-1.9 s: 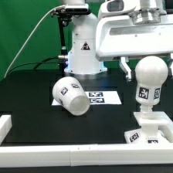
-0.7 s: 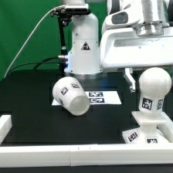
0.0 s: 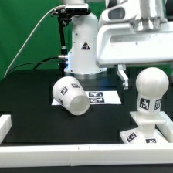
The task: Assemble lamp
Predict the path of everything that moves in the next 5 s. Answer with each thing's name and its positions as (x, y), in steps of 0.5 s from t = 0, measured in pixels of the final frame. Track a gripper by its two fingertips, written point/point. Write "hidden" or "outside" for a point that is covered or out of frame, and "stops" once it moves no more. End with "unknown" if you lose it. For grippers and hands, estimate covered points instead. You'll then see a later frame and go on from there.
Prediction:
white light bulb: (151, 95) (152, 95) (153, 95) (153, 95) (151, 95) (149, 96) (150, 96) (148, 96) (147, 95) (149, 96) (150, 97)
white lamp base: (146, 132) (147, 132) (148, 132) (149, 132) (149, 132) (149, 132) (149, 132) (148, 132) (148, 132) (149, 133) (150, 133)
gripper: (133, 87)/(169, 84) (135, 89)/(171, 86) (140, 90)/(171, 88) (139, 88)/(170, 89) (145, 87)/(163, 91) (142, 89)/(168, 93) (134, 91)/(171, 90) (134, 93)/(168, 88) (132, 93)/(160, 88) (134, 91)/(165, 91) (142, 89)/(161, 94)

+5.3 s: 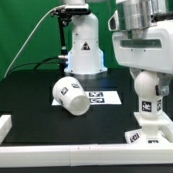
gripper: (143, 89)/(161, 94) (137, 89)/outside (133, 91)/(170, 87) (137, 93)/(164, 87) (137, 91)/(169, 90) (143, 89)/(165, 94) (138, 90)/(171, 93) (134, 92)/(171, 89) (141, 94)/(169, 88) (141, 94)/(165, 89) (136, 92)/(167, 92)

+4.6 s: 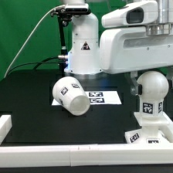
gripper: (140, 94)/(166, 89) (136, 92)/(167, 93) (137, 91)/(164, 94) (149, 89)/(159, 96) (142, 91)/(168, 96) (140, 93)/outside (138, 94)/outside (144, 95)/(166, 90) (145, 96)/(162, 91) (140, 95)/(169, 94) (135, 93)/(167, 95)

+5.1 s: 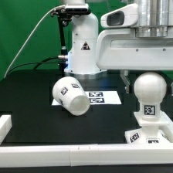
white light bulb: (150, 99) (153, 99) (154, 99) (154, 98) (149, 97) (144, 98) stops
white lamp base: (150, 133) (150, 133) (150, 132) (149, 131) (146, 131) (143, 132) stops
gripper: (136, 93)/(167, 95) (145, 90)/(164, 97) (153, 89)/(160, 98) (157, 89)/(153, 97) (158, 88)/(153, 98) (153, 67)/(158, 76) (152, 72)/(157, 81) (126, 54)/(145, 58) (118, 55)/(148, 54) (95, 59)/(130, 55) (78, 68)/(113, 62)

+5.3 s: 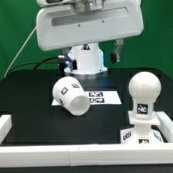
white lamp shade: (71, 96) (71, 96) (71, 96) (71, 96) (71, 96) (71, 96) (71, 96) (71, 96) (72, 95) (76, 90) (83, 73)
gripper: (76, 70)/(110, 64) (50, 90)/(81, 85) (48, 94)/(78, 90) (48, 97)/(77, 95) (51, 97)/(80, 96) (51, 98)/(78, 99) (51, 98)/(79, 99) (48, 101)/(75, 103) (56, 102)/(68, 102) (61, 102)/(63, 102) (67, 75)/(70, 75)

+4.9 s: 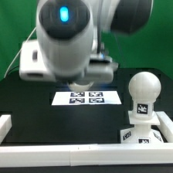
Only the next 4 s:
white lamp shade: (81, 75) (89, 66) (101, 47) (107, 44) (125, 37) (145, 56) (145, 73) (144, 100) (144, 100)
gripper: (66, 83)/(68, 83) (72, 63)/(74, 63) (86, 37)/(88, 37) (85, 30)/(88, 30) (114, 6)/(117, 6) (128, 35)/(130, 35) (130, 51)/(133, 51) (124, 54)/(136, 54) (85, 21)/(121, 24)

